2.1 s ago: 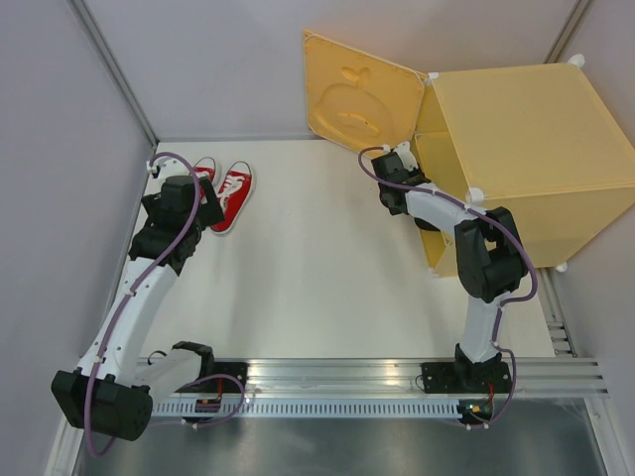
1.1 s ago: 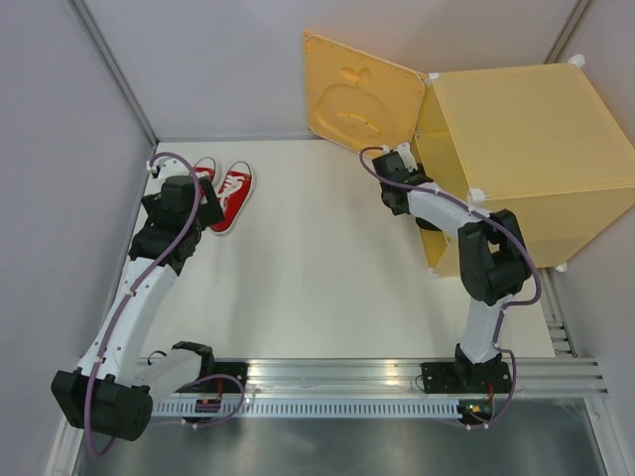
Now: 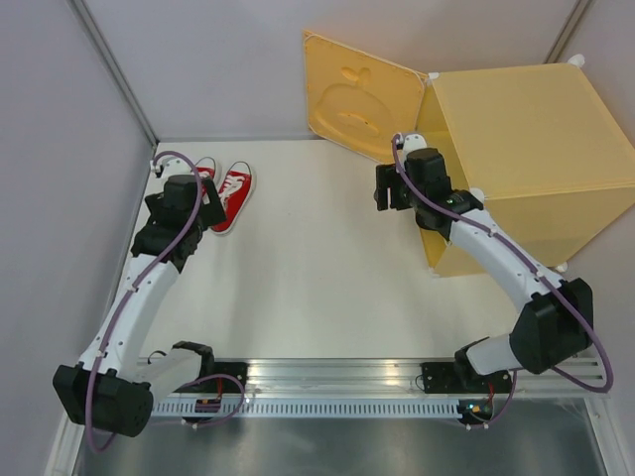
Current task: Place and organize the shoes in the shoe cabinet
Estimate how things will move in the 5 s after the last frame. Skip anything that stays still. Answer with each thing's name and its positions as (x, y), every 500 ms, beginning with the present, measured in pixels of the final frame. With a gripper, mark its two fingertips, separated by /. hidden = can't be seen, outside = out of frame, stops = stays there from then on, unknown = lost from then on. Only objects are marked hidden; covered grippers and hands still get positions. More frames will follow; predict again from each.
red sneaker: (196, 192) (196, 192) (196, 192) (196, 192) (196, 192) (196, 192) (194, 189) (187, 175) (255, 169) (347, 215) (351, 235)
robot's left gripper: (177, 220)/(213, 208) (188, 226)/(222, 215) (162, 238)/(183, 214) (164, 225)/(179, 205) (168, 232)/(182, 213) (169, 231)/(183, 215) (178, 223)/(179, 222) (174, 214)/(174, 214) (239, 194)/(239, 194) (309, 232)/(310, 232) (310, 236)/(332, 236)
robot's right gripper: (376, 196)/(401, 190) (373, 204)/(403, 195) (366, 213)/(394, 204) (359, 219)/(386, 208) (358, 220)/(386, 208) (358, 220)/(387, 208) (360, 220)/(388, 208) (360, 220)/(388, 209) (361, 222)/(389, 211) (364, 228)/(392, 217) (365, 231)/(393, 221)

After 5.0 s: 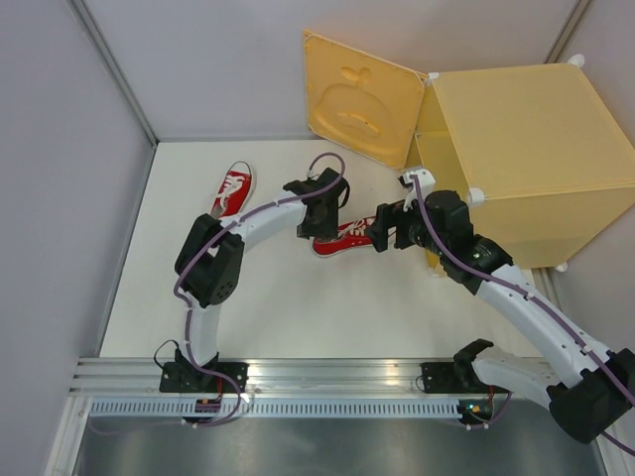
red sneaker: (351, 235) (351, 235) (351, 235) (351, 235) (351, 235) (351, 235) (351, 235) (351, 235) (352, 236) (353, 235) (365, 214)
robot's left gripper: (310, 237)/(330, 238) (291, 214)/(323, 209) (211, 202)/(242, 186) (203, 212)/(236, 199) stops
robot's right gripper: (365, 231)/(393, 220) (359, 232)/(384, 222) (330, 242)/(343, 236) (317, 247)/(327, 238) (320, 253)/(329, 242) (320, 248)/(329, 236) (319, 252)/(328, 240) (317, 254)/(322, 247) (310, 257)/(317, 248) (309, 258)/(318, 250) (317, 256)/(317, 256)

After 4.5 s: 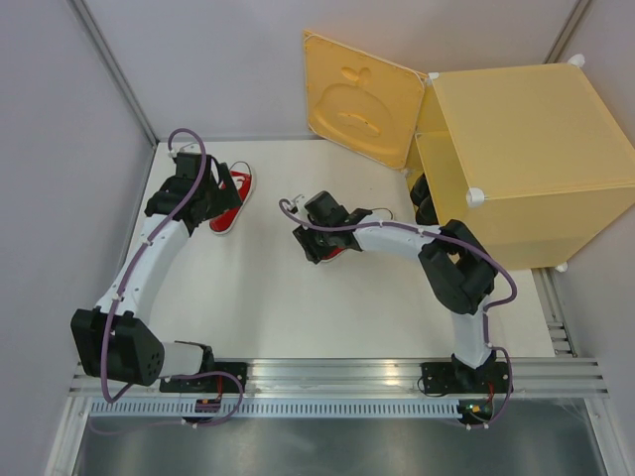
red sneaker: (353, 235) (365, 214) (377, 192) (391, 171) (429, 149) (447, 146) (452, 146) (453, 147) (454, 148) (455, 148) (459, 149)
robot's right gripper: (309, 258)/(318, 250) (317, 256)/(317, 256) (310, 239)/(310, 239) (351, 183)/(351, 183) (386, 162)/(386, 162) (404, 156)/(404, 156) (412, 154)/(417, 152) (412, 155)/(430, 146) (414, 151)/(433, 142) (386, 149)/(406, 138) (373, 154)/(396, 145)

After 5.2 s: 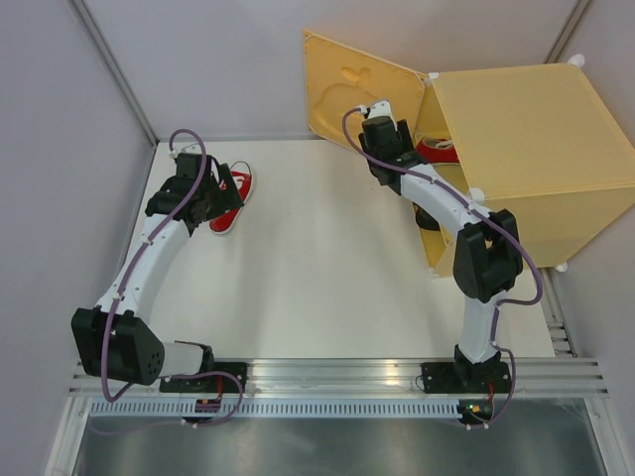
red sneaker: (461, 149) (476, 154) stops
red sneaker: (232, 197) (232, 197) (232, 197) (232, 197) (232, 197) (232, 197) (232, 197) (231, 196) (275, 208) (333, 230) (343, 240)
robot's left gripper: (205, 213)/(237, 201) (205, 213)/(237, 201) (205, 214)/(237, 201) (205, 214)/(237, 202) (194, 226)/(223, 210) (196, 231)/(219, 213) (201, 230)/(220, 214) (213, 227)/(215, 226) (255, 232)/(255, 232) (307, 246)/(307, 246) (298, 244)/(325, 249)
robot's right gripper: (384, 156)/(408, 149) (402, 159)/(426, 155) (403, 160)/(428, 156) (354, 177)/(378, 166) (341, 214)/(363, 201) (348, 227)/(374, 212) (348, 225)/(378, 209) (349, 225)/(379, 210) (357, 217)/(389, 204) stops

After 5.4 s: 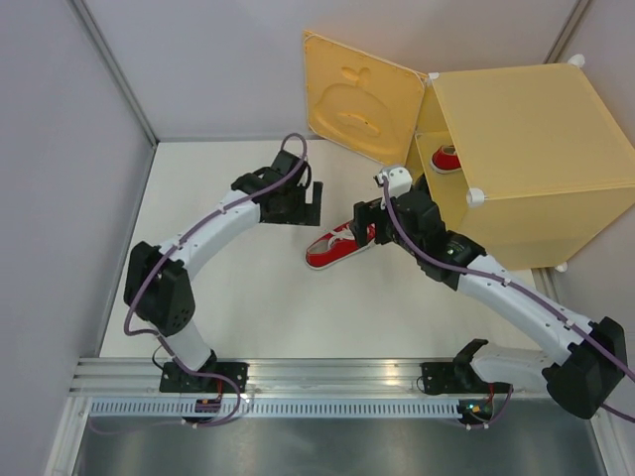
red sneaker: (343, 241) (343, 241) (343, 241) (345, 240) (347, 240) (387, 204) (427, 187) (447, 189) (465, 190) stops
robot's left gripper: (284, 221)/(317, 223) (207, 206)/(242, 197) (200, 220)/(235, 211) stops
robot's right gripper: (350, 225)/(381, 213) (315, 243)/(342, 232) (298, 250)/(317, 242) (303, 262)/(313, 257) (311, 265)/(311, 265) (341, 219)/(341, 218) (383, 201)/(384, 201) (397, 200)/(397, 200) (422, 186)/(434, 184) (427, 176)/(433, 175) (425, 177)/(431, 176)

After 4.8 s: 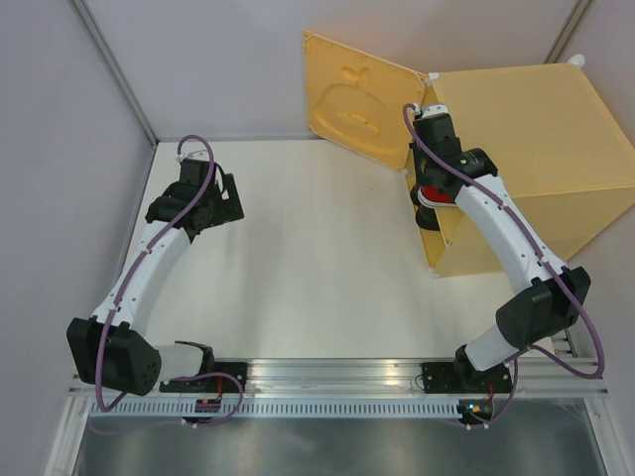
red sneaker: (465, 190) (467, 190) (474, 186) (486, 180) (487, 179) (490, 178) (490, 178) hidden hidden hidden hidden
robot's right gripper: (427, 175)/(432, 174) (429, 179)/(429, 179) (444, 161)/(444, 161) (449, 169)/(449, 169) (454, 168)/(454, 168) (436, 177)/(450, 169) (412, 170)/(433, 161) (410, 164)/(433, 157) (409, 161)/(433, 155) (410, 159)/(435, 155) (395, 141)/(430, 134)

